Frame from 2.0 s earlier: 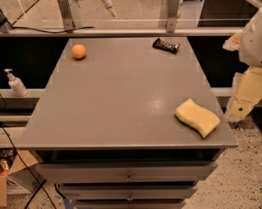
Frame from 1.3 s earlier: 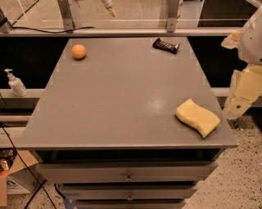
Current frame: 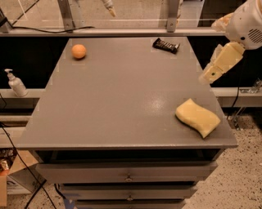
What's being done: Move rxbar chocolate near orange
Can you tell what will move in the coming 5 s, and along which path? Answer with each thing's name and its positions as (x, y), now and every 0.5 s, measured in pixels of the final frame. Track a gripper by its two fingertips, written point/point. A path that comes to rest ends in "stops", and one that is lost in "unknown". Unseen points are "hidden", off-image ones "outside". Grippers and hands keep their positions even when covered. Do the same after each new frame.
robot gripper with cream fingers: (203, 82)/(201, 78) (190, 78)/(188, 74) (177, 73)/(176, 69) (169, 61)/(168, 57) (163, 52)/(162, 48) (163, 53)/(163, 49) (160, 56)/(160, 51) (160, 54)/(159, 49) (159, 52)/(159, 48) (157, 51)/(158, 46) (154, 51)/(155, 46)

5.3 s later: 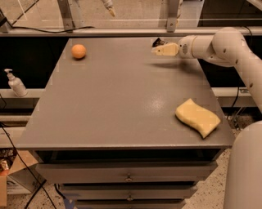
black chocolate rxbar: (166, 46) (166, 46) (166, 46) (166, 46) (160, 47) (151, 49) (142, 44) (134, 47) (125, 49) (115, 52) (100, 56)
robot gripper with cream fingers: (152, 52)/(153, 46) (154, 50)/(156, 44) (155, 49)/(158, 43) (161, 48)/(163, 44) (159, 49)/(160, 44) (151, 49)/(152, 46) (143, 45)/(144, 41) (135, 47)/(136, 44) (127, 49)/(127, 46) (116, 52)/(116, 49) (100, 57)/(100, 53)

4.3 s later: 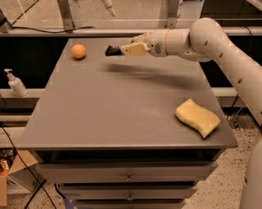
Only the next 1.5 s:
black chocolate rxbar: (120, 51) (105, 55) (96, 59) (96, 60)
robot gripper with cream fingers: (121, 51)/(121, 47) (105, 55)/(105, 51) (95, 60)/(96, 56) (94, 60)/(94, 56)

